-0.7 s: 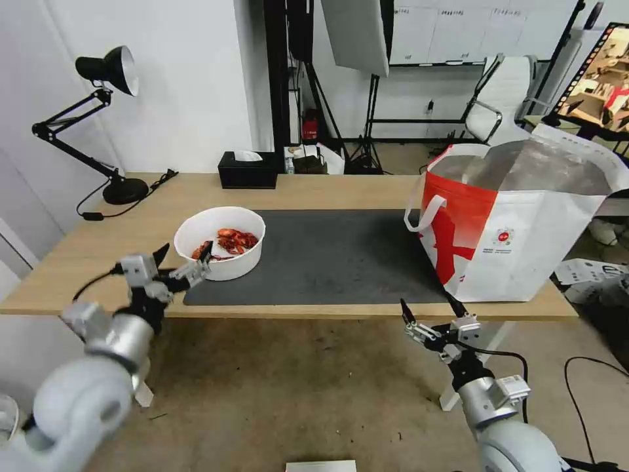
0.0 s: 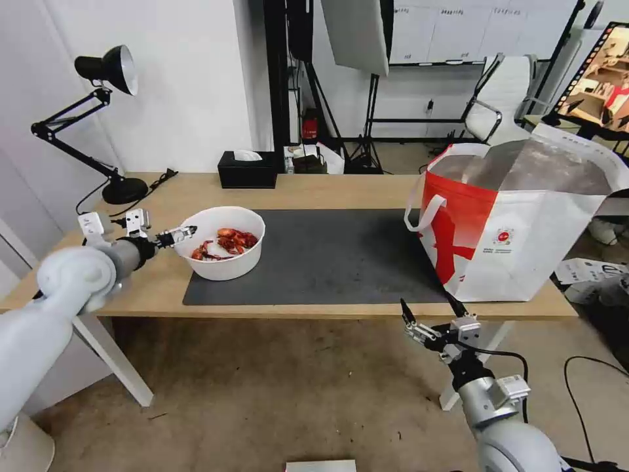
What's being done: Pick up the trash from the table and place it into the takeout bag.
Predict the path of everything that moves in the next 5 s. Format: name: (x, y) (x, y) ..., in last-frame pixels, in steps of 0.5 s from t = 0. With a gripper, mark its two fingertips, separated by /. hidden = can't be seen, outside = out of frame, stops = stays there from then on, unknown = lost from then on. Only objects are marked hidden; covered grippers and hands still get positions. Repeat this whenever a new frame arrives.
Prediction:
white bowl with crayfish shells: (220, 243) (220, 243) (220, 243) (226, 233) (267, 186) (345, 150) (422, 114) (483, 94) (490, 132) (506, 165) (504, 183)
robot's left gripper: (159, 235)/(194, 226) (162, 246)/(195, 234) (173, 246)/(192, 238) (188, 233)/(190, 232) (219, 174)/(219, 174) (268, 139)/(269, 139) (377, 80)/(377, 80) (426, 72)/(426, 72) (440, 103)/(440, 103) (455, 142)/(456, 142) (463, 157)/(463, 158)

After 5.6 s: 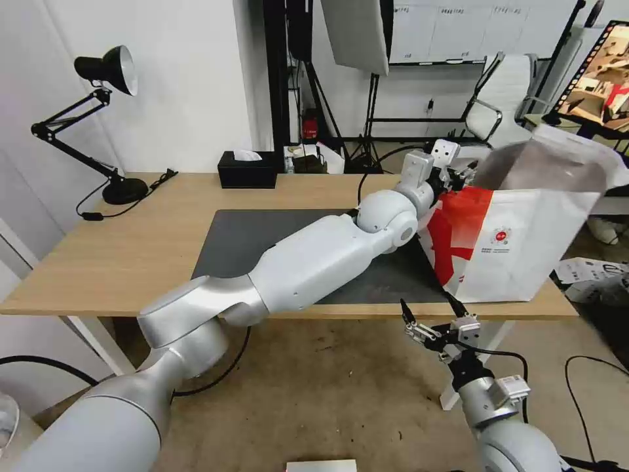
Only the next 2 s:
robot's left gripper: (451, 153)/(478, 161) (367, 148)/(413, 156) (283, 195)/(326, 203) (222, 233)/(268, 238) (190, 265)/(241, 266)

